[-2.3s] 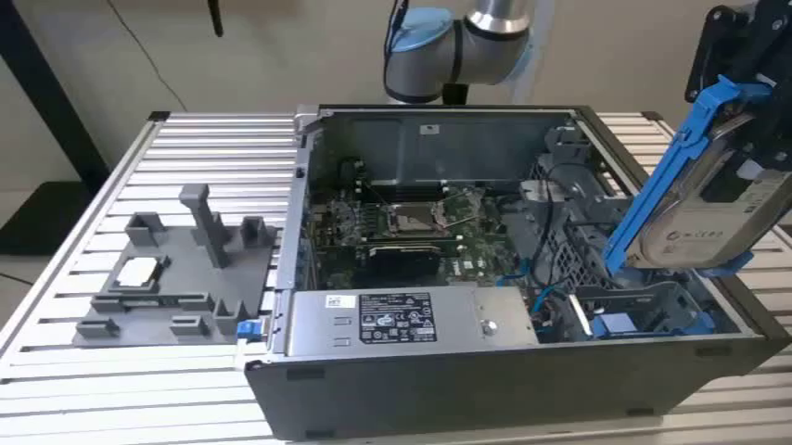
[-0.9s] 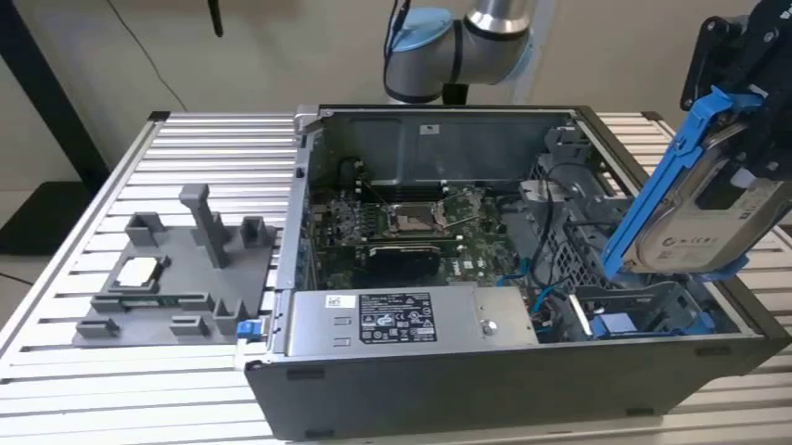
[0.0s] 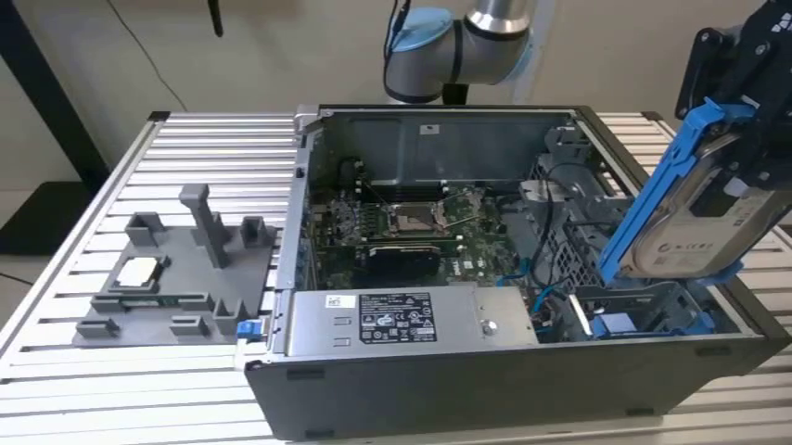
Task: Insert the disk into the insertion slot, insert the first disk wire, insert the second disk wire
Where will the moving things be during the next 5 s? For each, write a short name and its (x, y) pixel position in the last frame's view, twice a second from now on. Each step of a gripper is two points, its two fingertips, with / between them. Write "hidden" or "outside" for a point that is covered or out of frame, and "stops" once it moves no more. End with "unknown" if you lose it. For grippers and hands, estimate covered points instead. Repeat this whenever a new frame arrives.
hard disk in blue caddy: (700, 200) (699, 203) (697, 205) (695, 208) (693, 210) (692, 212) (691, 214) (690, 216) stops
gripper: (685, 188)/(704, 208) (682, 191)/(702, 211) (681, 194)/(699, 214) (679, 196)/(698, 216) (678, 198)/(696, 218) (676, 200)/(695, 220) (675, 202)/(693, 222) (674, 204)/(692, 224) stops

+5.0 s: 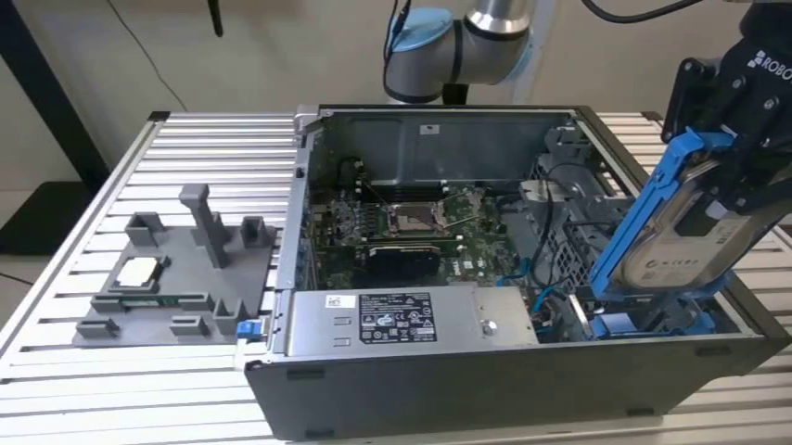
hard disk in blue caddy: (687, 221) (685, 223) (683, 225) (680, 229) (678, 233) (674, 237) (672, 240) (670, 243) (668, 246) (665, 250) (661, 255)
gripper: (671, 208)/(688, 228) (670, 210)/(687, 230) (668, 212)/(685, 232) (666, 214)/(683, 235) (664, 218)/(681, 238) (661, 223)/(678, 244) (658, 224)/(674, 245) (655, 224)/(670, 245) (654, 228)/(670, 248) (652, 231)/(668, 252) (649, 236)/(664, 256)

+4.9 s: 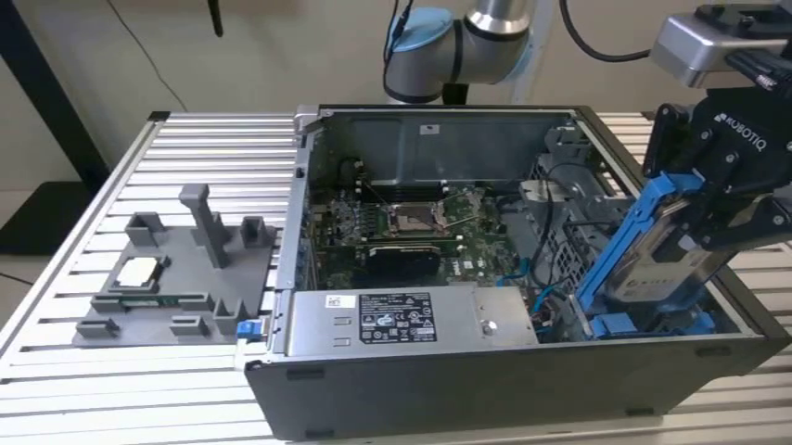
hard disk in blue caddy: (662, 253) (657, 260) (650, 271) (639, 290) (628, 309) (617, 329) (613, 336) stops
gripper: (650, 235)/(665, 255) (645, 242)/(659, 262) (640, 249)/(654, 269) (637, 254)/(650, 274) (635, 253)/(650, 275) (635, 249)/(653, 276) (638, 244)/(657, 271) (636, 239)/(655, 266) (629, 227)/(646, 252) (622, 216)/(638, 241) (620, 213)/(636, 237)

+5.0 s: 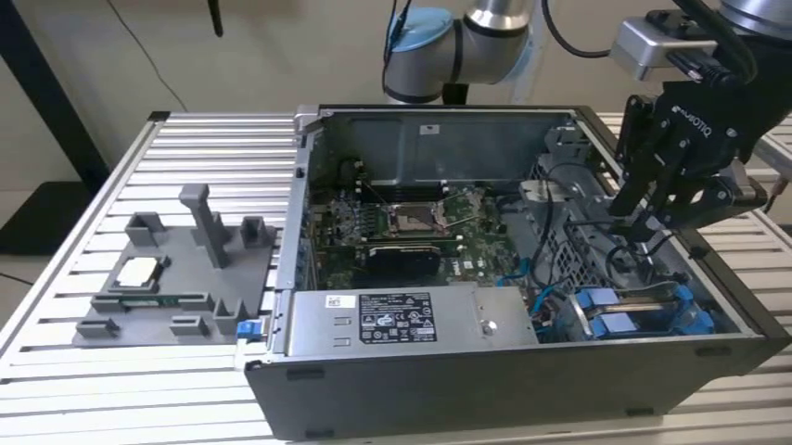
gripper: (620, 213)/(636, 237) (619, 213)/(636, 237) (621, 211)/(637, 235) (618, 213)/(633, 237) (615, 213)/(629, 236) (618, 220)/(623, 228) stops

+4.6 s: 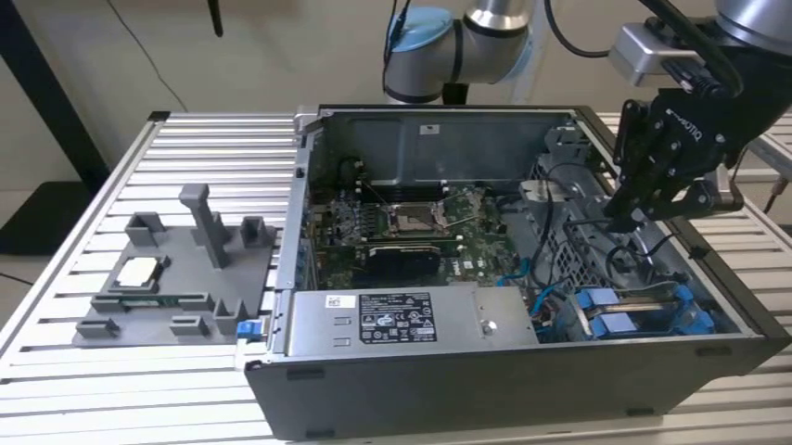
black disk wire: (585, 224) (585, 224) (586, 225) (588, 226) (589, 228) (591, 230) (593, 234) (595, 239) (597, 243) stops
gripper: (614, 215)/(622, 228) (614, 215)/(622, 228) (615, 218)/(620, 225) (616, 220)/(621, 227) (619, 225)/(624, 232) (624, 233)/(629, 240) (629, 242)/(634, 250) (635, 251)/(641, 259) (640, 260)/(646, 267) stops

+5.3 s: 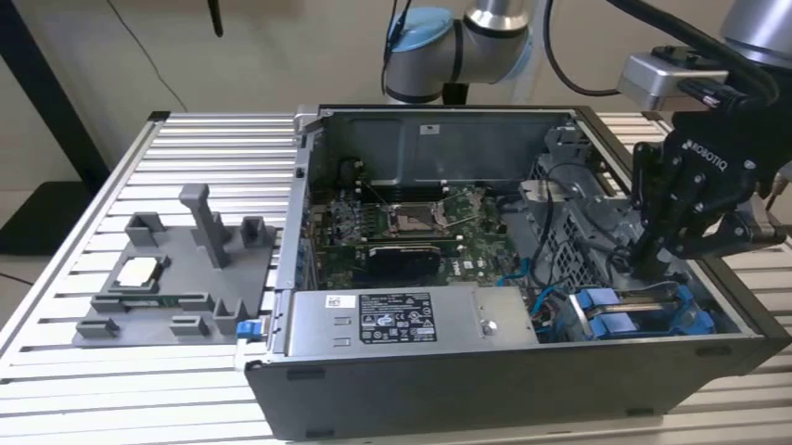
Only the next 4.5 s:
black disk wire: (599, 248) (601, 252) (602, 255) (604, 258) (603, 259) (603, 259) (603, 260) (603, 260) (606, 261) (610, 261)
gripper: (642, 266)/(648, 273) (645, 272)/(651, 279) (648, 278)/(654, 286) (650, 284)/(657, 292) (653, 289)/(660, 296) (656, 293)/(663, 300) (649, 284)/(656, 292) (647, 278)/(653, 286) (651, 277)/(656, 285) (660, 277)/(666, 285)

